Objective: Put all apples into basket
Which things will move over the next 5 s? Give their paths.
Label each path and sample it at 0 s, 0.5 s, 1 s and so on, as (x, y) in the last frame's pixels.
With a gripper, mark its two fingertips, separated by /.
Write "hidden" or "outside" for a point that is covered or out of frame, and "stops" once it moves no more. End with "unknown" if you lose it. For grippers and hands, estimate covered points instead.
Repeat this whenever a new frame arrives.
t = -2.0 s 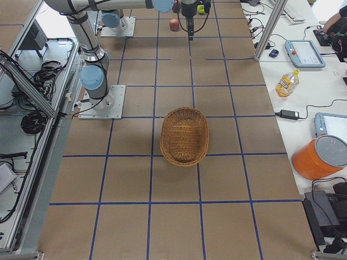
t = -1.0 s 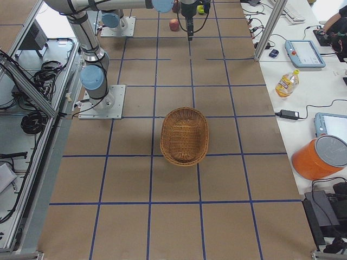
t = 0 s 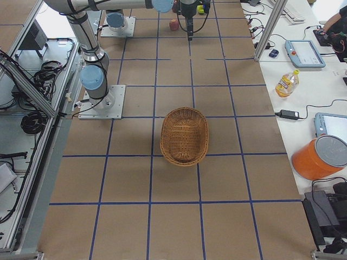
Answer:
red-yellow apple: (174, 25) (174, 25) (174, 25) (177, 28) (181, 33) (185, 38) (189, 50) (191, 53) stops
robot's left gripper: (180, 9)/(180, 14) (178, 17)/(177, 23) (176, 20)/(175, 26) (175, 23)/(175, 29) (178, 25)/(179, 30) (186, 36)/(187, 41) (190, 49)/(191, 55) (192, 52)/(192, 58) (196, 39)/(197, 46) (191, 9)/(192, 17) outside/(184, 4)
robot's right gripper: (189, 29)/(190, 40) (189, 29)/(190, 40) (189, 29)/(190, 40) (189, 29)/(190, 40) (189, 29)/(190, 40) (189, 29)/(190, 40) (189, 29)/(190, 40) (189, 29)/(190, 40) (191, 33)/(192, 44) (199, 43)/(199, 52) (197, 47)/(196, 55)

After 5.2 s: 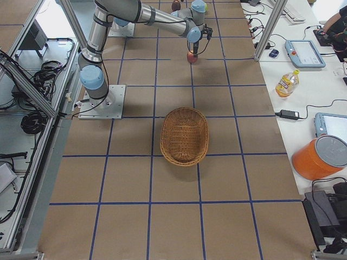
red-yellow apple: (192, 56) (192, 56) (192, 56) (195, 67) (197, 78) (196, 98) (192, 127) (189, 147) stops
dark red apple: (176, 7) (176, 7) (176, 7) (179, 7) (182, 6) (187, 16) (192, 35) (196, 50) (196, 52) (196, 54) hidden
robot's left gripper: outside/(182, 3) (178, 1)/(176, 5) (178, 5)/(177, 10) (178, 7)/(177, 11) (181, 4)/(180, 8) (191, 17)/(191, 21) (196, 37)/(198, 41) (197, 49)/(199, 54) (196, 50)/(199, 56) (200, 35)/(202, 41) (202, 8)/(202, 13)
robot's right gripper: (196, 49)/(195, 57) (195, 54)/(194, 62) (195, 54)/(194, 61) (201, 53)/(200, 60) (203, 68)/(204, 76) (199, 100)/(201, 110) (195, 132)/(198, 144) (191, 142)/(195, 154) (190, 135)/(195, 150) (195, 106)/(201, 119) (204, 74)/(208, 85)

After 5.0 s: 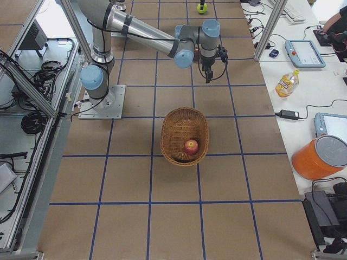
dark red apple: hidden hidden (196, 54) (196, 54) (196, 54) (197, 53) (199, 54) (205, 69) (205, 91) (196, 123) (193, 128)
green apple: (202, 8) hidden hidden hidden (202, 8) (204, 5) (205, 4) (205, 16) (202, 32) (197, 50) (196, 53)
robot's left gripper: (202, 7)/(202, 12) (199, 0)/(198, 4) (201, 1)/(199, 5) (201, 4)/(200, 8) (201, 9)/(201, 12) (204, 6)/(204, 9) (205, 4)/(205, 7) (203, 12)/(205, 15) (200, 38)/(202, 42) (196, 48)/(198, 54) (194, 52)/(196, 58)
robot's right gripper: (204, 72)/(208, 84) (204, 50)/(204, 61) (197, 43)/(196, 52) (197, 45)/(195, 54) (198, 50)/(196, 58) (197, 53)/(196, 61) (200, 51)/(199, 59) (210, 60)/(209, 69) (205, 90)/(208, 101) (196, 120)/(199, 132) (192, 125)/(195, 139)

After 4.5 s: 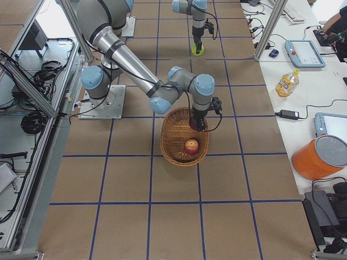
dark red apple: (196, 122) (193, 128) (191, 131) stops
green apple: (197, 50) (196, 53) (196, 55) (196, 55) (196, 55) (196, 55) (198, 59) (201, 63) (204, 67) (199, 94) (194, 109)
robot's left gripper: (196, 48)/(198, 53) (194, 52)/(196, 58) (197, 44)/(200, 51) (196, 23)/(198, 30) outside/(187, 3) outside outside stops
robot's right gripper: (196, 119)/(199, 131) (192, 125)/(195, 138) (187, 113)/(190, 128) (191, 82)/(194, 95) (200, 54)/(202, 64) (196, 47)/(199, 56) (195, 52)/(198, 60) (197, 54)/(200, 60) (206, 64)/(207, 71) (201, 92)/(202, 102) (192, 111)/(194, 121)

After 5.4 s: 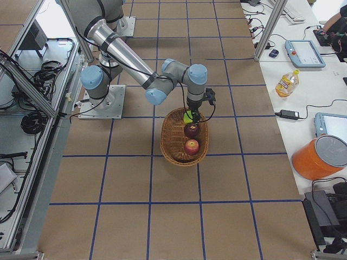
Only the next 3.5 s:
robot's right gripper: (191, 109)/(195, 123) (185, 94)/(188, 108) (179, 58)/(181, 71) (183, 38)/(182, 49) (191, 31)/(190, 41) stops

